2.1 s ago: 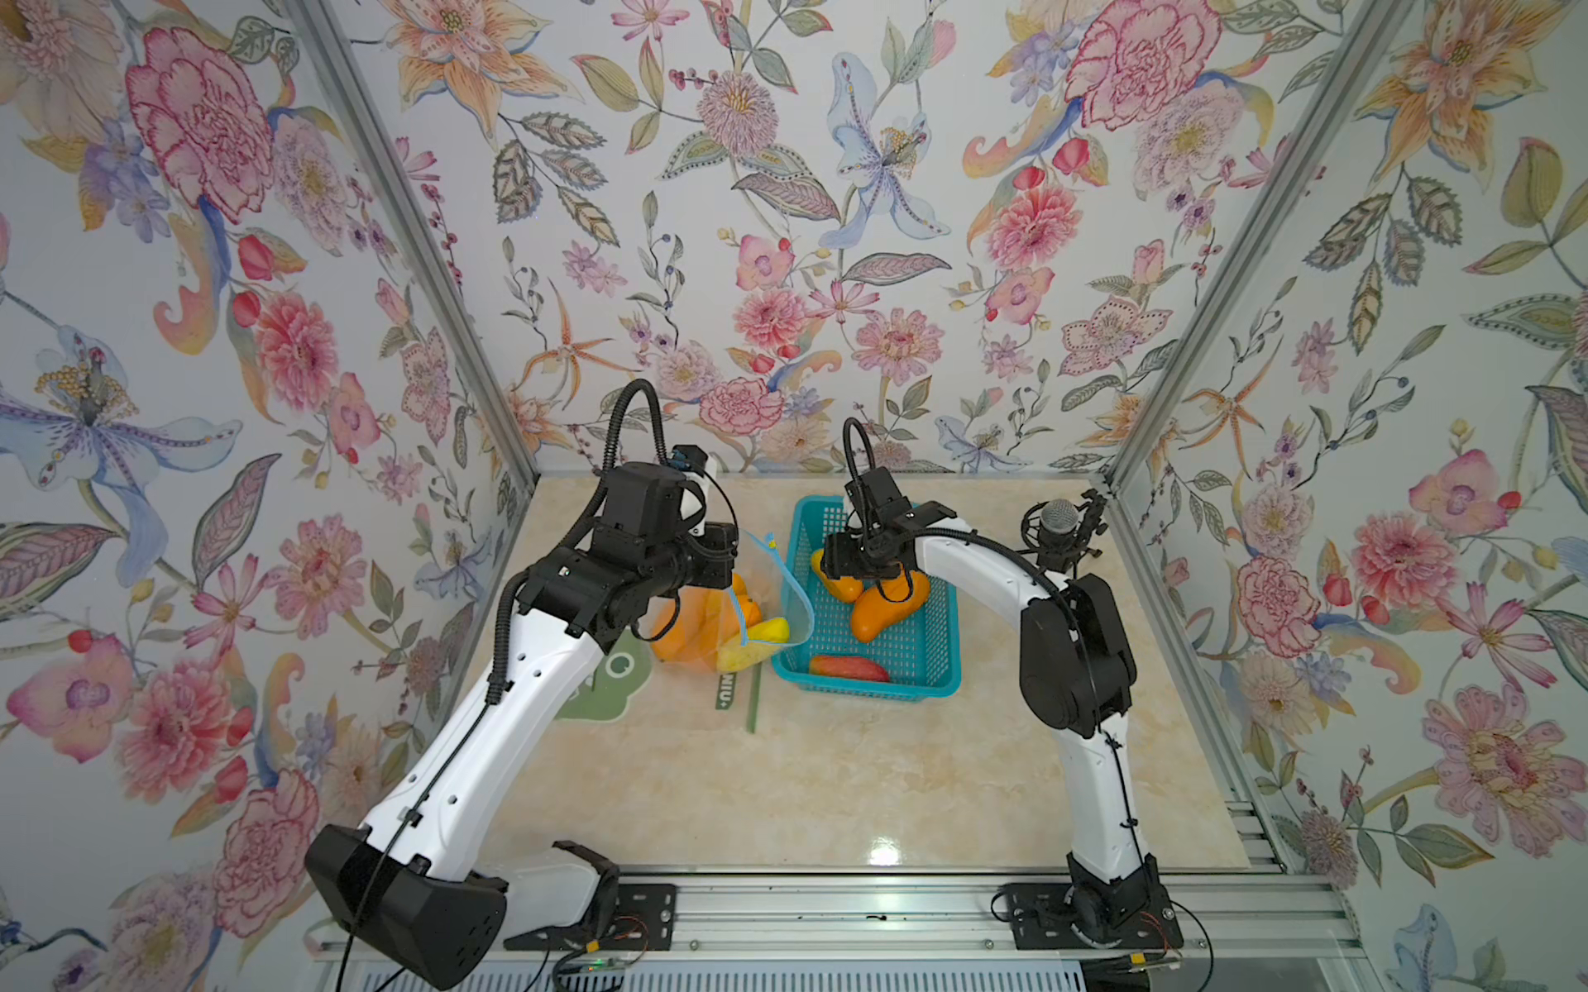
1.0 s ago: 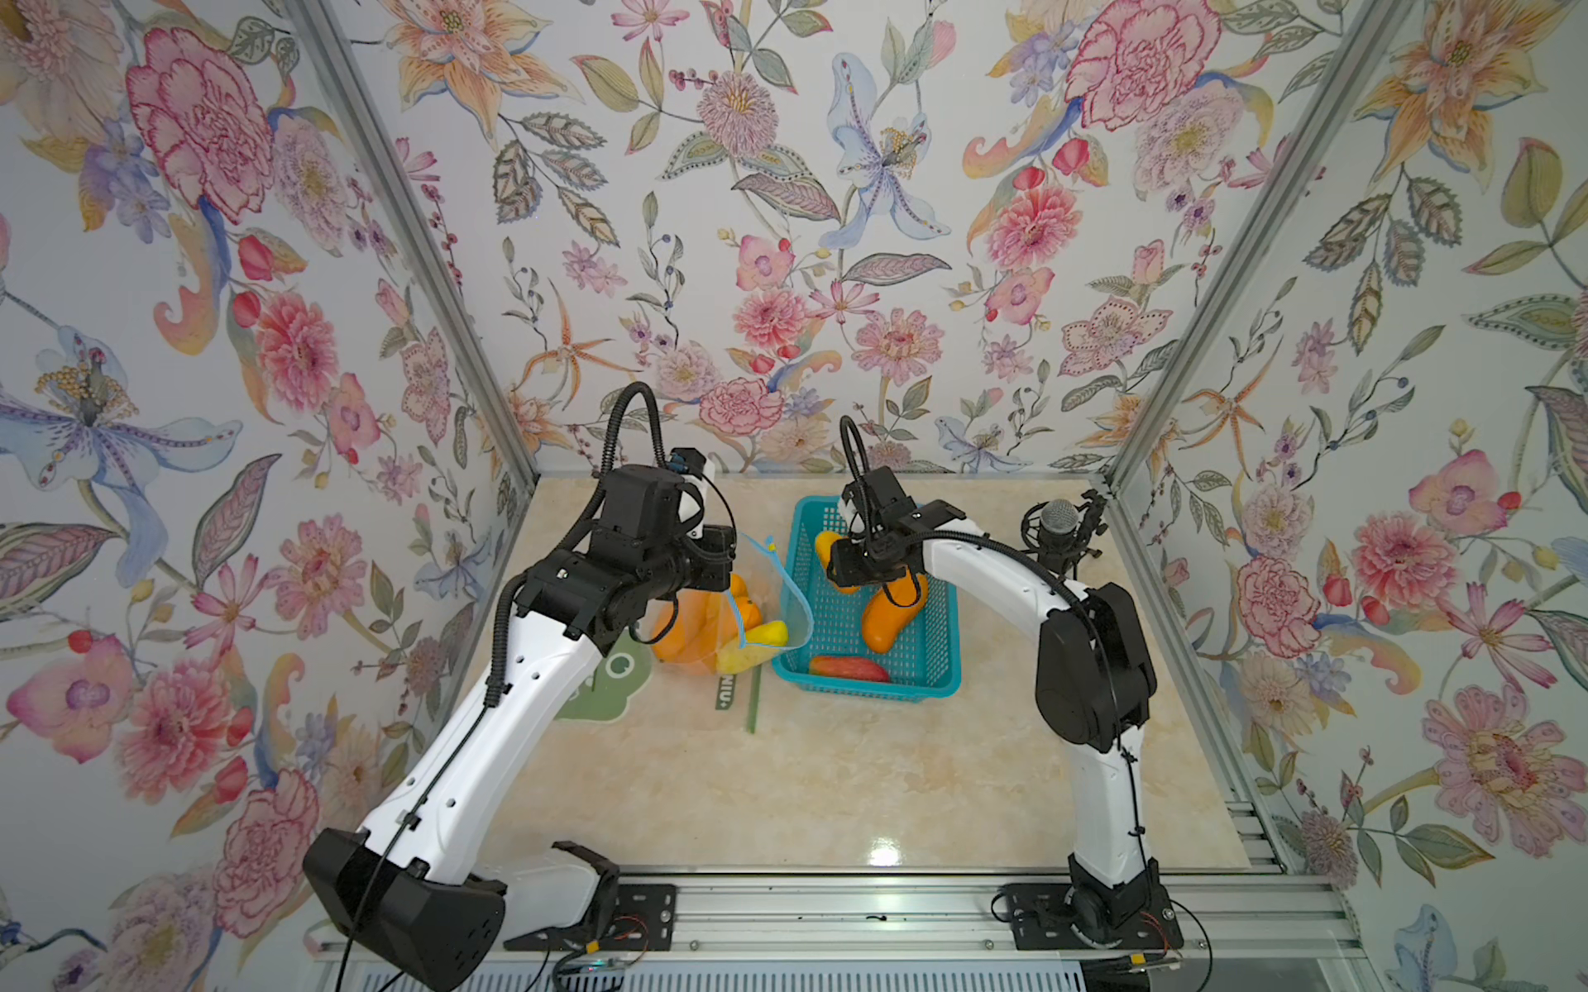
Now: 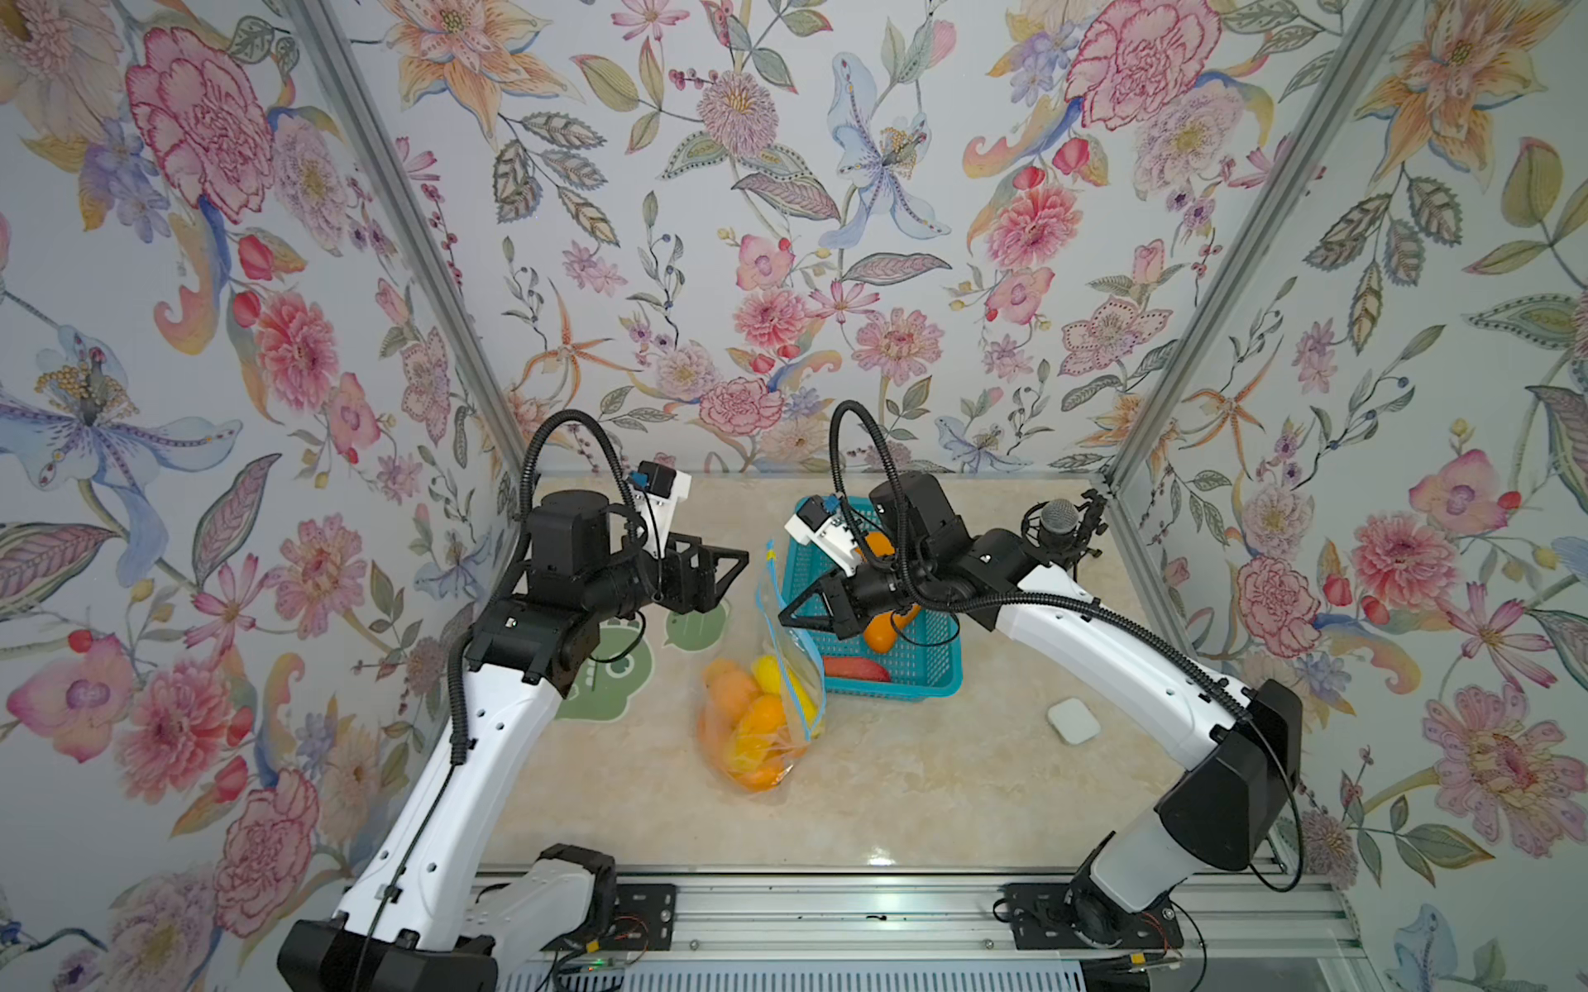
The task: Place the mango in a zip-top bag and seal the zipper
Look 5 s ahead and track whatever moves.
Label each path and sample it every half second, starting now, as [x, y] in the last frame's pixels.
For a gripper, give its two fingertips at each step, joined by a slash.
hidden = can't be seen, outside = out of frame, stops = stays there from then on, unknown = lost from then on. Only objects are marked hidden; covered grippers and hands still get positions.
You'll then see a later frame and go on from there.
clear zip-top bag of mangoes: [759, 699] [757, 687] [757, 687] [754, 662] [754, 662] [757, 670] stops
robot's left gripper: [728, 541]/[730, 541] [729, 541]/[730, 541] [728, 540]/[730, 541] [729, 541]/[730, 541] [727, 539]/[729, 540] [734, 542]/[736, 542] [760, 536]/[761, 536] [776, 559]/[788, 564] [717, 530]/[750, 539] [695, 545]/[738, 560] [676, 546]/[720, 566]
robot's right gripper: [801, 593]/[824, 586] [761, 610]/[788, 604] [761, 598]/[791, 591] [789, 582]/[818, 578] [799, 604]/[808, 603] [762, 552]/[763, 552] [744, 558]/[745, 557] [776, 594]/[777, 594] [782, 619]/[783, 618] [781, 605]/[782, 605] [777, 593]/[778, 592]

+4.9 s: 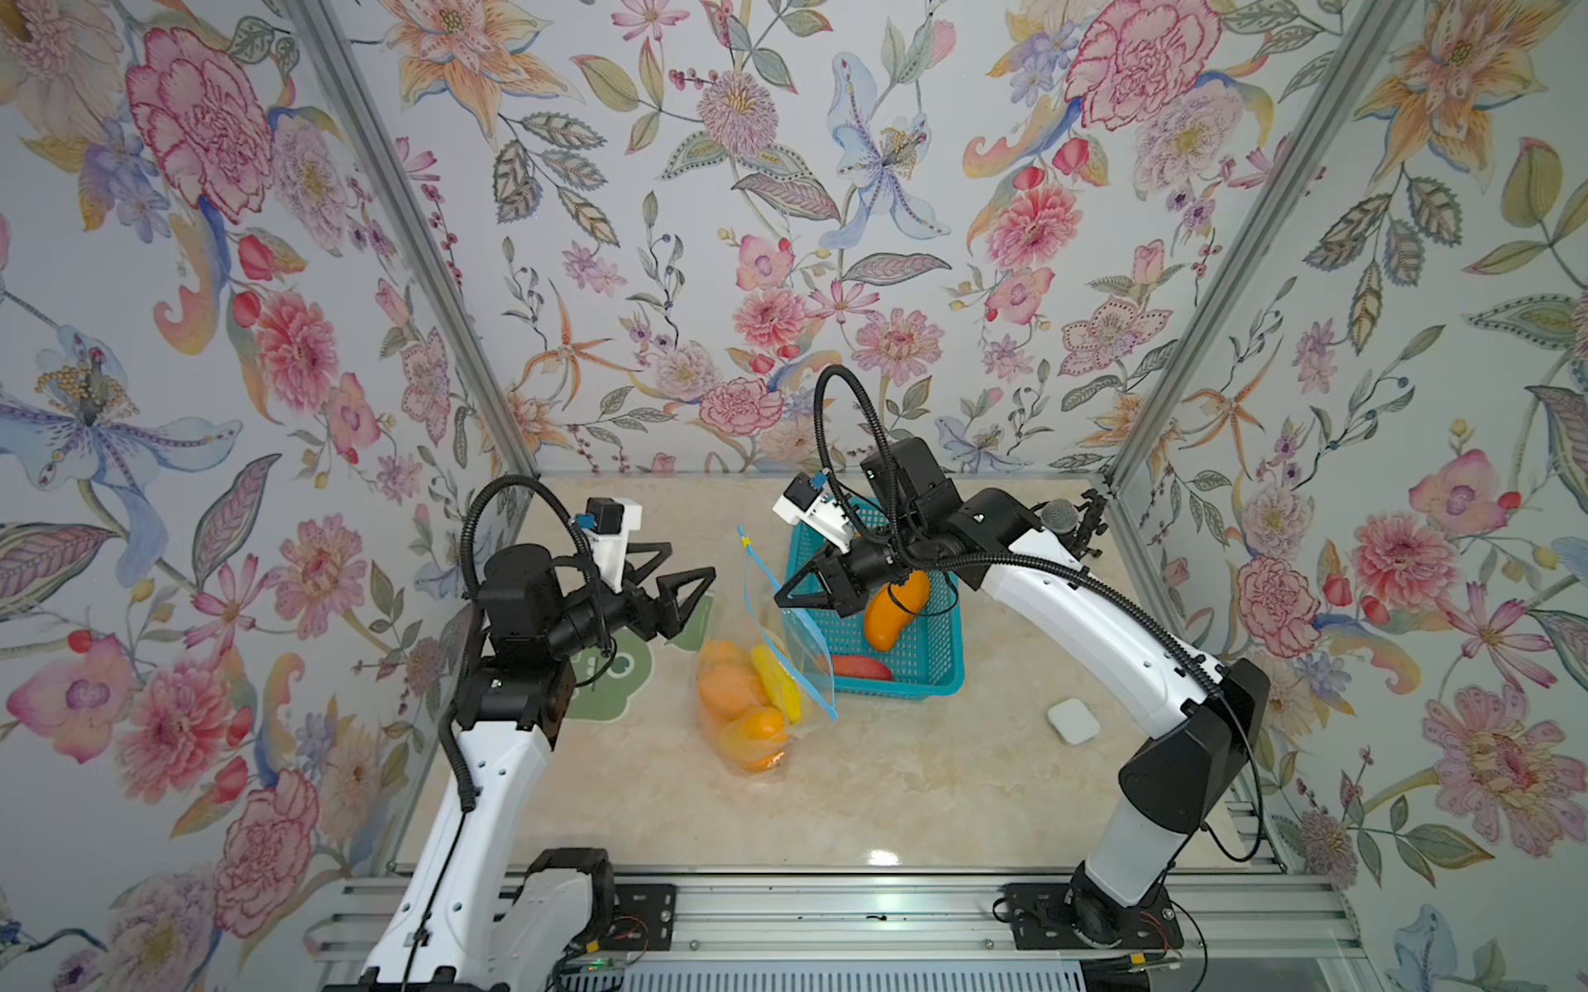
clear zip-top bag of mangoes: [762, 675] [759, 675] [757, 677] [752, 682] [750, 681] [748, 680] [747, 680] [739, 660] [693, 585] [698, 598] [704, 605]
yellow mango: [777, 682] [777, 682] [774, 684] [772, 687] [770, 686] [768, 685] [767, 684] [754, 667] [705, 593] [706, 605] [709, 611]
robot's left gripper: [683, 549]/[726, 569] [670, 549]/[712, 572] [697, 524]/[727, 553] [736, 526]/[757, 556] [732, 536]/[740, 547] [720, 512]/[754, 532] [731, 534]/[736, 536] [705, 516]/[706, 516] [612, 481]/[635, 482] [606, 503]/[662, 506] [613, 544]/[672, 550]
robot's right gripper: [777, 590]/[777, 589] [778, 600]/[779, 599] [773, 609]/[773, 608] [765, 616]/[766, 615] [766, 614]/[767, 613] [758, 619]/[759, 618] [750, 618]/[751, 616] [753, 573]/[754, 572] [689, 521]/[690, 520] [688, 538]/[689, 537] [691, 538]/[692, 537]

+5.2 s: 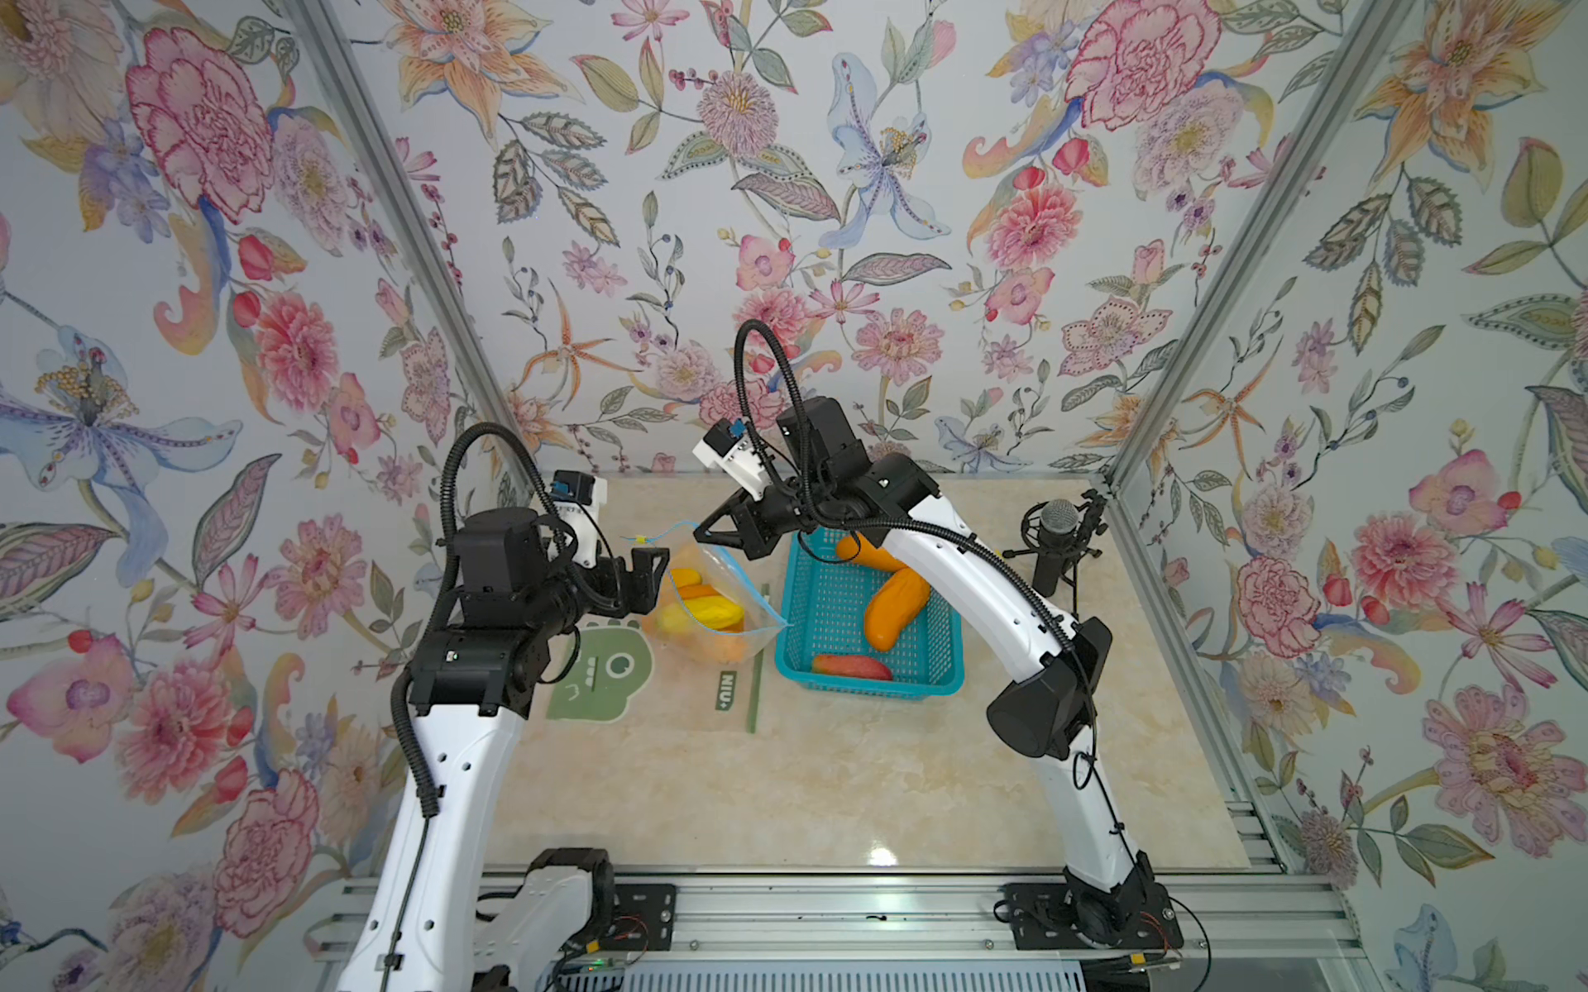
clear zip-top bag of mangoes: [705, 605] [706, 604] [707, 602] [703, 623] [687, 682] [671, 740] [671, 753] [672, 754] [675, 737] [679, 716] [723, 710]
yellow mango: [710, 610] [709, 615] [707, 615] [703, 638] [692, 708] [682, 777] [666, 827] [663, 836] [667, 805] [674, 766] [732, 757]
teal plastic basket: [871, 598] [871, 598] [871, 598] [872, 590] [874, 570] [876, 550] stops
orange mango: [873, 551] [873, 551] [873, 551] hidden hidden [871, 516] stops
orange mango: [893, 610] [893, 610] [893, 610] [893, 602] [893, 583] [893, 564] [893, 560] [893, 560] [893, 560] [893, 560] hidden
red mango: [851, 670] [851, 670] [851, 670] [852, 660] [855, 638] [858, 615] [858, 610] [858, 610] hidden hidden hidden
robot's left gripper: [603, 545]/[667, 554] [651, 551]/[656, 552] [654, 552]/[655, 553] [651, 536]/[652, 536] [653, 524]/[654, 524] [667, 518]/[668, 519] [639, 529]/[662, 529] [619, 558]/[654, 554] [610, 569]/[646, 565] [600, 549]/[646, 545] [607, 533]/[659, 535]
robot's right gripper: [697, 534]/[698, 533] [699, 542]/[700, 541] [741, 555]/[762, 541] [826, 660]/[851, 646] [863, 691]/[889, 686] [857, 636]/[883, 634] [780, 709]/[806, 696] [748, 814]/[770, 802] [740, 831]/[741, 831] [731, 703]/[732, 703] [727, 579]/[728, 579]

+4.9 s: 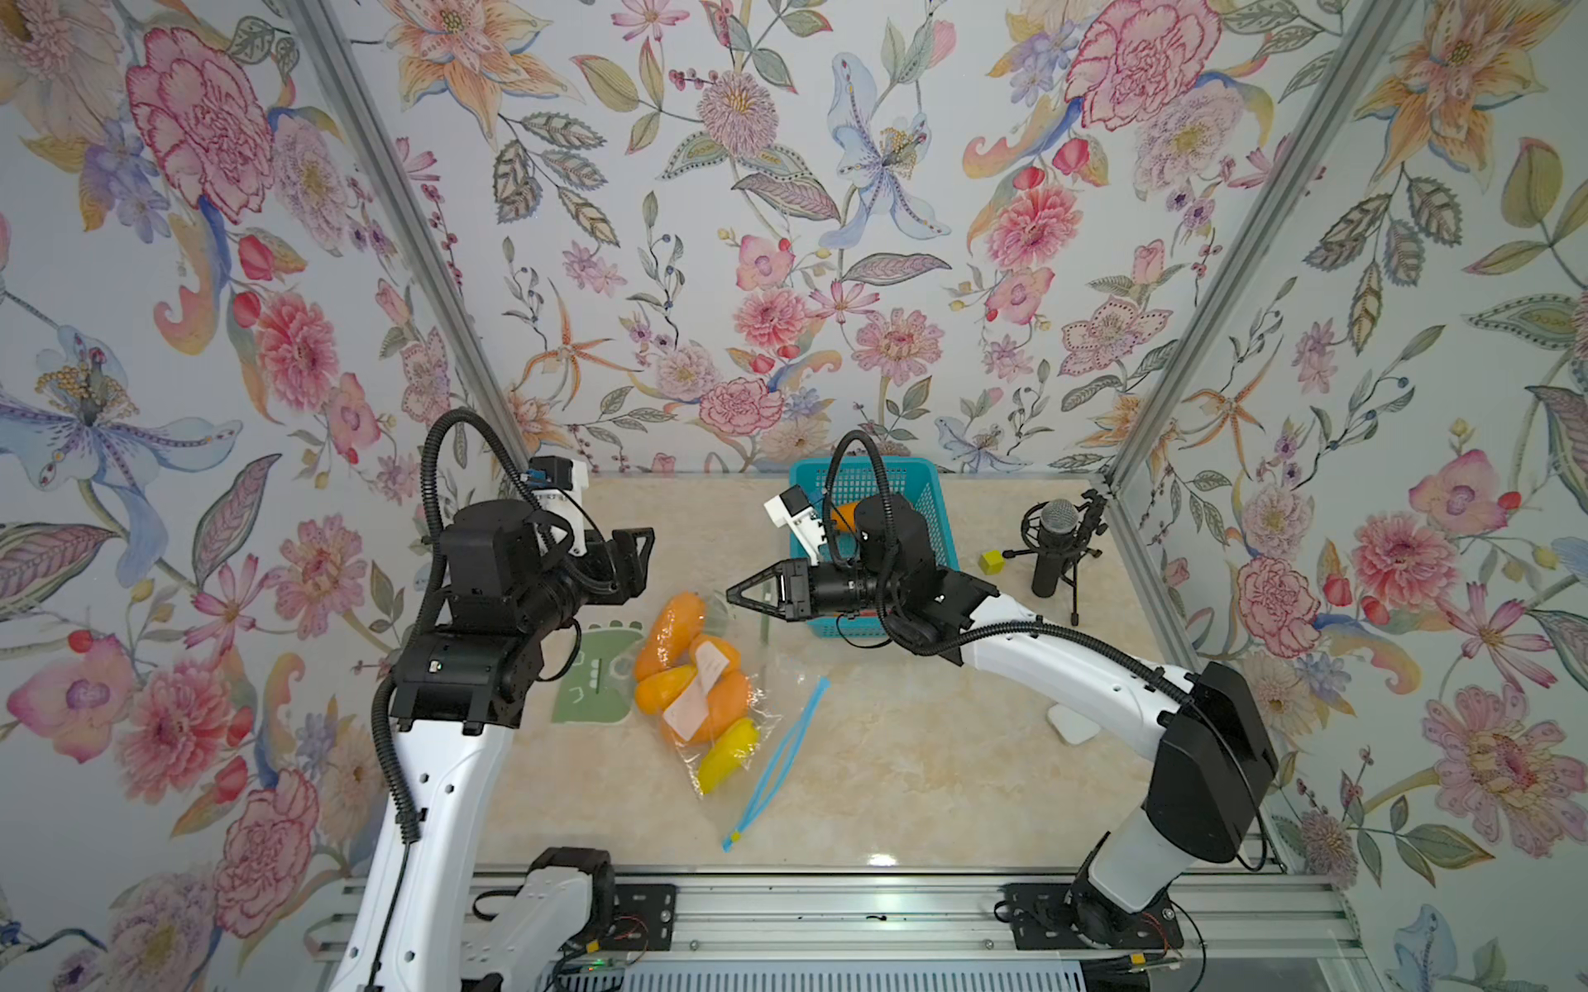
clear zip-top bag of mangoes: [717, 709] [747, 714] [747, 714] [747, 714] [744, 714] [754, 684] [786, 638] [777, 605] [767, 563] [767, 556] [779, 560]
yellow mango: [727, 754] [754, 771] [754, 771] [754, 771] [749, 774] [774, 734] [801, 691] [762, 672] [744, 632] stops
robot's left gripper: [602, 534]/[653, 534] [634, 582]/[682, 585] [683, 718]/[733, 711] [679, 763]/[728, 748] [680, 756]/[729, 741] [681, 651]/[732, 648] [693, 617]/[745, 626] [690, 573]/[751, 594] [718, 609]/[781, 637] [715, 641]/[745, 650] [716, 647]/[751, 659]
robot's right gripper: [728, 597]/[729, 597] [750, 607]/[761, 608] [835, 688]/[862, 685] [864, 716]/[892, 718] [841, 722]/[842, 723] [811, 623]/[812, 623] [797, 542]/[797, 543] [770, 512]/[771, 513] [766, 468]/[767, 469] [772, 457]/[772, 458] [796, 454]/[797, 455]

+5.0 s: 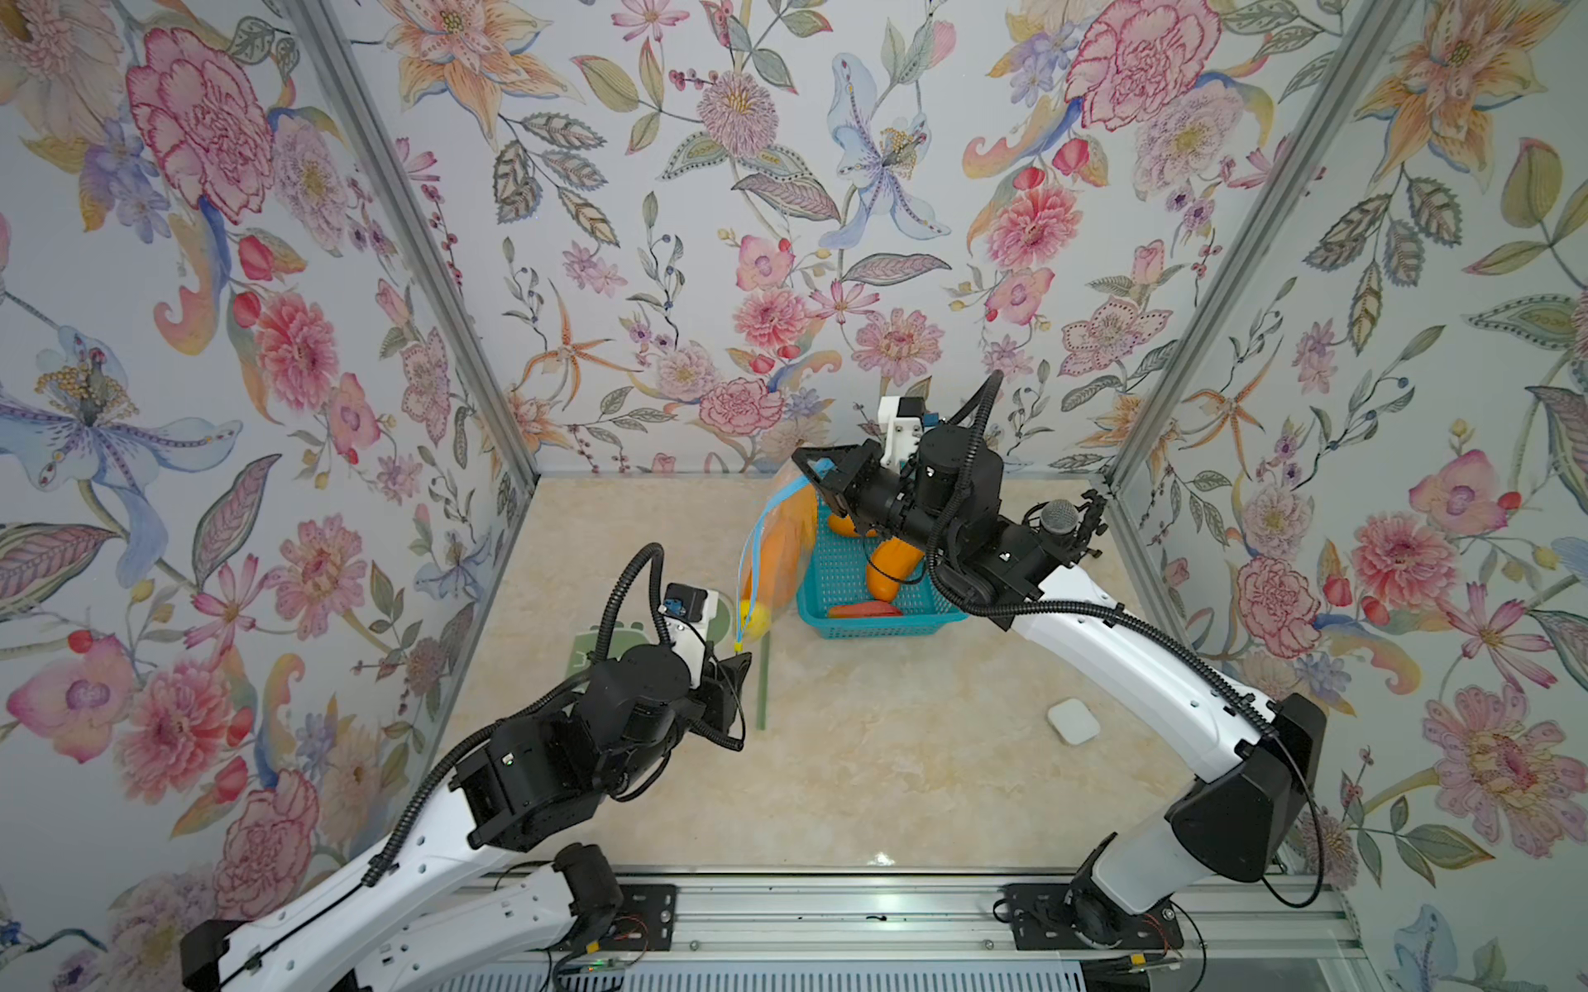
clear zip-top bag of mangoes: [779, 560] [775, 560] [758, 611] [833, 665] [833, 682] [827, 686] [822, 687] [816, 687] [809, 699] stops
yellow mango: [747, 622] [743, 618] [719, 622] [804, 659] [806, 671] stops
robot's left gripper: [716, 647]/[751, 659] [730, 654]/[733, 655] [706, 627]/[708, 628] [761, 633]/[763, 634] [789, 638]/[791, 640] [790, 636]/[792, 638] [788, 645]/[789, 647] [778, 642]/[779, 644] stops
robot's right gripper: [796, 454]/[797, 455] [801, 457]/[802, 458] [838, 500]/[838, 501] [905, 558]/[912, 572] [931, 568]/[954, 560] [844, 631]/[852, 601] [799, 648]/[801, 619] [790, 650]/[792, 614] [787, 652]/[791, 620] [783, 644]/[785, 624] [781, 641]/[781, 636]

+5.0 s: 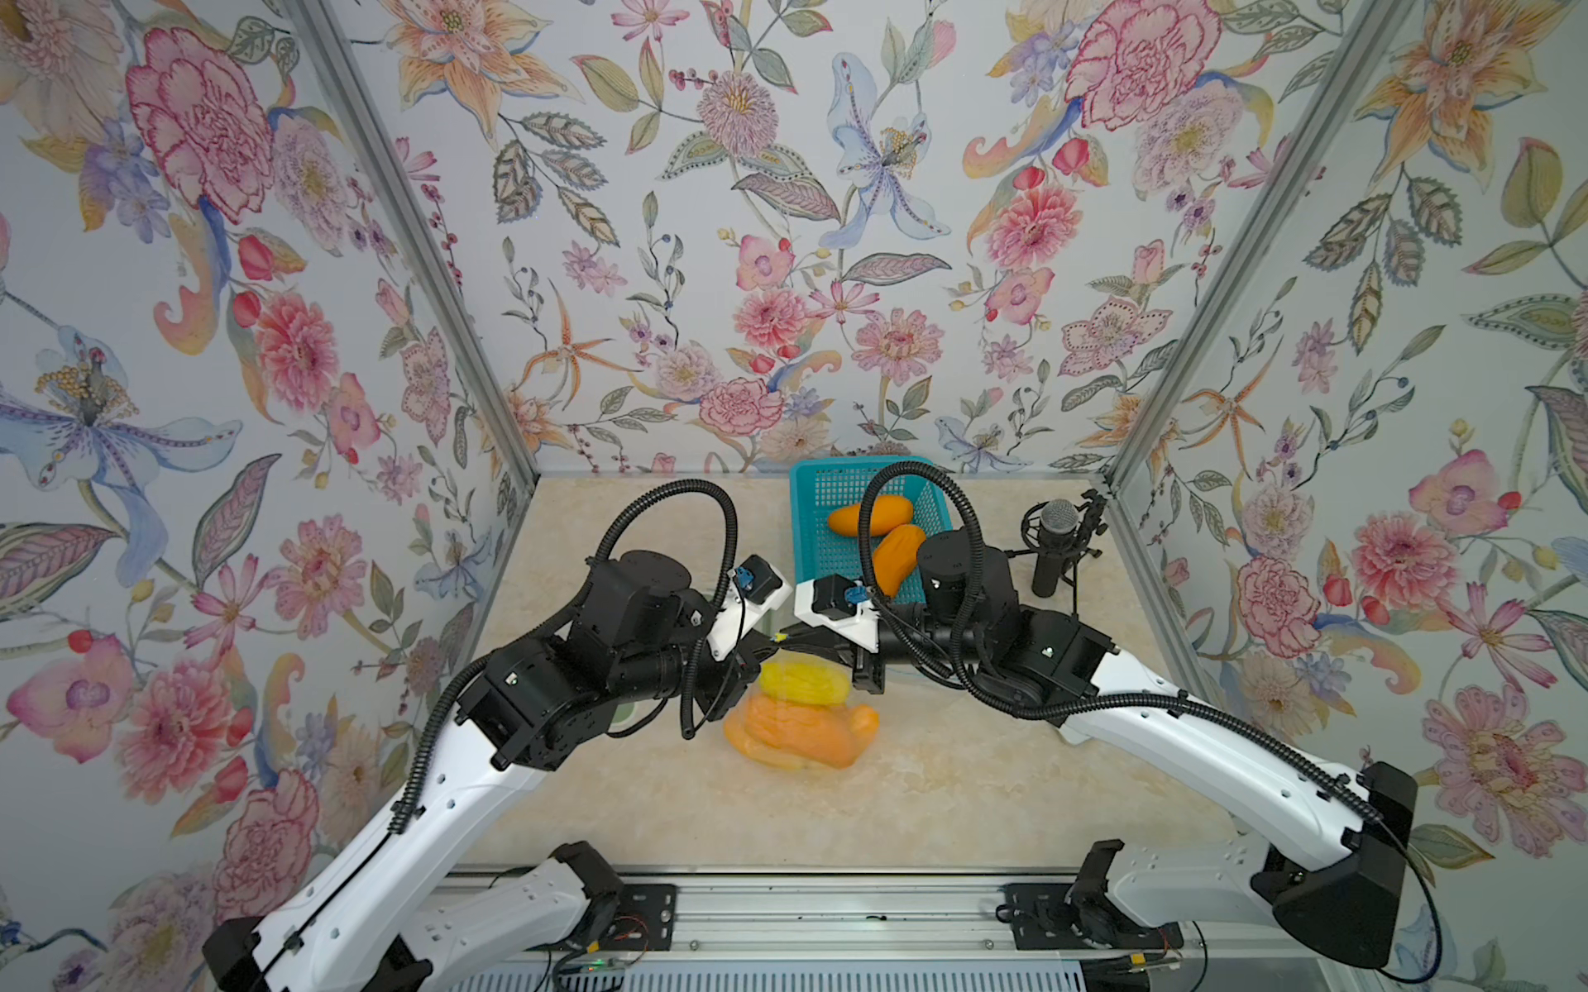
clear zip-top bag of mangoes: [809, 699] [809, 699] [809, 703] [809, 704] [814, 706] [819, 704] [813, 693] [803, 686] [796, 680] [777, 663] [704, 608]
yellow mango: [804, 680] [804, 680] [804, 685] [804, 687] [810, 689] [814, 685] [804, 677] [789, 671] [778, 665] [772, 660] hidden
robot's left gripper: [775, 645]/[777, 647] [754, 624]/[775, 651] [754, 621]/[773, 648] [776, 641]/[777, 644] [775, 637]/[777, 639] [770, 628]/[771, 630] [745, 610]/[747, 612] [721, 594]/[723, 596] [707, 588]/[708, 589] [700, 581]/[701, 582] [661, 525]/[663, 526]
robot's right gripper: [781, 641]/[781, 636] [785, 635]/[786, 630] [786, 641]/[786, 636] [787, 639]/[788, 634] [796, 637]/[797, 633] [823, 640]/[823, 635] [855, 644]/[856, 639] [889, 649]/[890, 645] [911, 656]/[913, 651] [906, 658]/[908, 654] [819, 622]/[821, 614]

